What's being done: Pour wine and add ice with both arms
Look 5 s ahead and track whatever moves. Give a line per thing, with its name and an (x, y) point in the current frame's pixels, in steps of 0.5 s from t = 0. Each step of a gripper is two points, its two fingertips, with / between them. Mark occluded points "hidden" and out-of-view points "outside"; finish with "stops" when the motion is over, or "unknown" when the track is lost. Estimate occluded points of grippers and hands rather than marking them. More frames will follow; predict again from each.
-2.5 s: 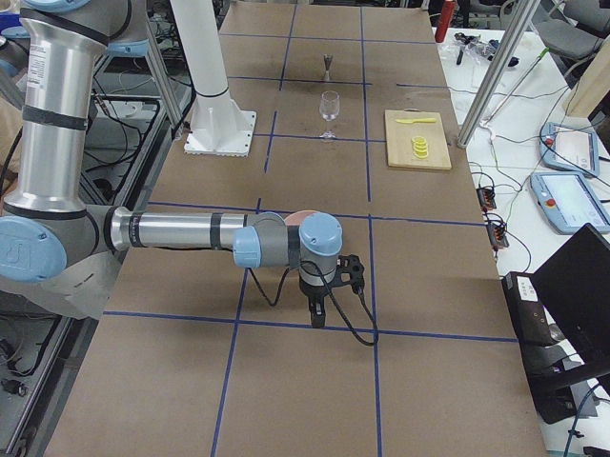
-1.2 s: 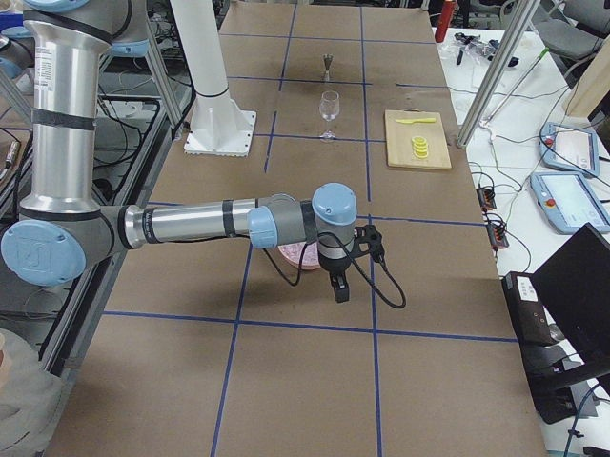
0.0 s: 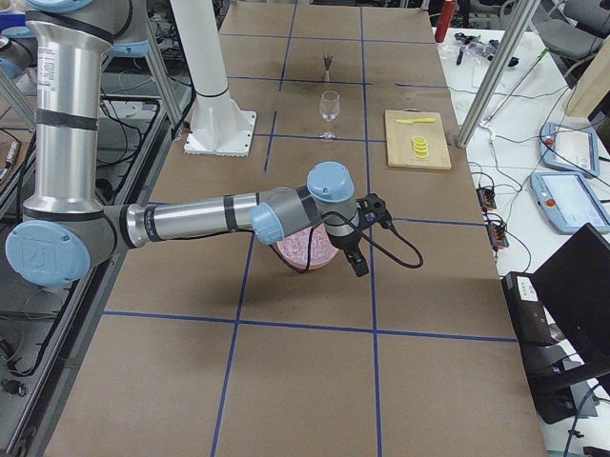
robot's left gripper: outside (356, 12)/(347, 19) (343, 31)/(336, 39) (336, 40)/(333, 49) (334, 49)/(332, 58) (332, 55)/(330, 65) (330, 61)/(327, 71) (327, 70)/(325, 77) stops
robot's right gripper: (345, 246)/(361, 273) (342, 249)/(356, 276) (338, 252)/(352, 279) stops

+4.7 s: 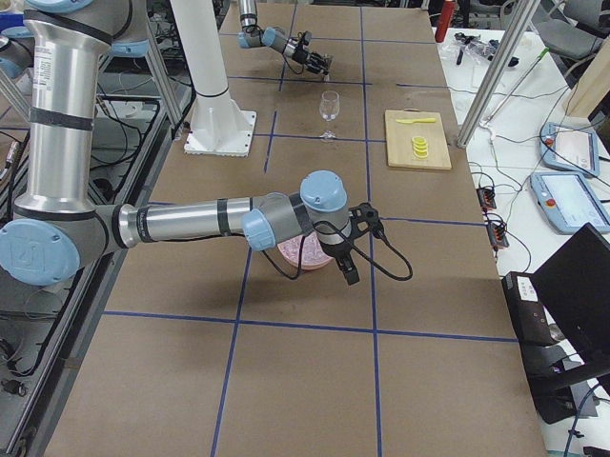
steel jigger: (328, 68) (328, 67) (328, 66) (328, 66) (329, 68) (330, 71) (332, 73) (331, 77) stops
robot's left gripper: (328, 72)/(326, 78) (328, 72)/(327, 78) (329, 73)/(328, 76) (330, 70)/(329, 73) (333, 60)/(331, 64) (336, 64)/(334, 68) (334, 77)/(332, 81) (333, 85)/(331, 88) (337, 86)/(334, 90) stops

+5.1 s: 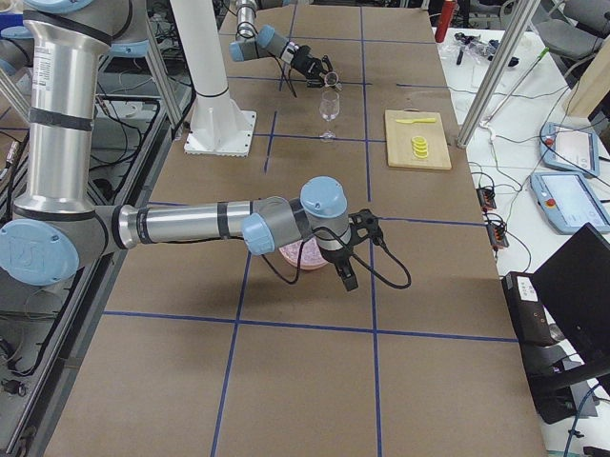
steel jigger: (334, 81) (336, 77) (339, 75) (340, 72) (342, 68) (343, 64) (344, 60) (344, 58) (342, 57) (341, 55) (339, 52)
robot's left gripper: (338, 86)/(335, 91) (341, 82)/(338, 87) (344, 77)/(341, 82) (345, 73)/(343, 77) (346, 69)/(345, 73) (347, 67)/(346, 71) (348, 61)/(346, 66) (348, 60)/(347, 65) (348, 62)/(346, 67) (344, 54)/(341, 58) (341, 57)/(339, 60)
robot's right gripper: (337, 258)/(350, 287) (337, 258)/(350, 287) (337, 258)/(349, 287) (336, 259)/(347, 288) (334, 261)/(345, 290) (332, 263)/(343, 292) stops

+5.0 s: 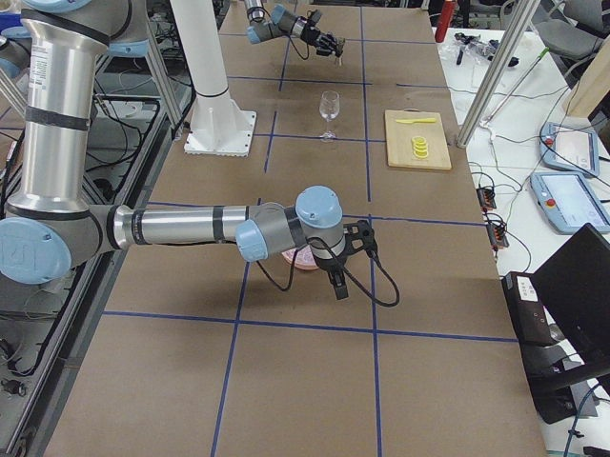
steel jigger: (339, 51) (340, 56) (337, 60) (333, 63) (329, 67) stops
robot's left gripper: (341, 57)/(339, 60) (342, 61)/(341, 63) (339, 65)/(339, 68) (333, 72)/(333, 74) (331, 74)/(330, 76) (331, 71)/(330, 76) (334, 56)/(331, 66) (335, 46)/(334, 55) (346, 43)/(341, 52) (364, 22)/(357, 35) outside

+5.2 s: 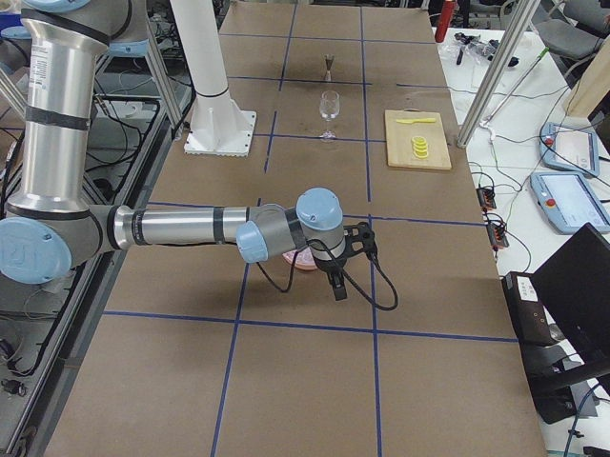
clear ice cube: hidden hidden (312, 248) (312, 248) (312, 248) (312, 247) (313, 228) (314, 210) (319, 180) (334, 127) (333, 106)
robot's left gripper: outside outside outside/(324, 2) outside/(325, 1) outside/(327, 1) stops
robot's right gripper: (332, 265)/(340, 295) (329, 257)/(337, 287) (327, 226)/(334, 254) (318, 213)/(324, 238) (313, 222)/(318, 242) (310, 229)/(314, 247) (307, 233)/(311, 245) (309, 228)/(312, 234) (323, 173)/(326, 179) (333, 120)/(335, 125) (335, 89)/(336, 93)

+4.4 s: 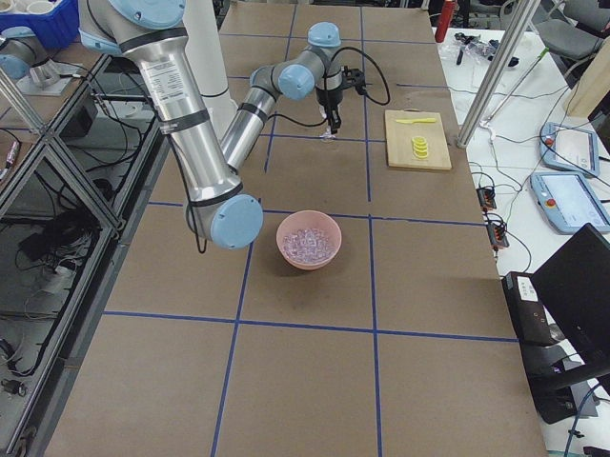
clear ice cube: (334, 130) (333, 110) (333, 91) (332, 94) (331, 98) (329, 115) stops
robot's right gripper: (332, 127)/(334, 133) (335, 91)/(335, 96) (335, 89)/(335, 93) (334, 92)/(334, 96) (332, 88)/(333, 98) (335, 83)/(337, 98) (351, 112)/(357, 129) (360, 181)/(373, 200) (337, 259)/(344, 288) (311, 296)/(312, 329) (306, 304)/(306, 338)

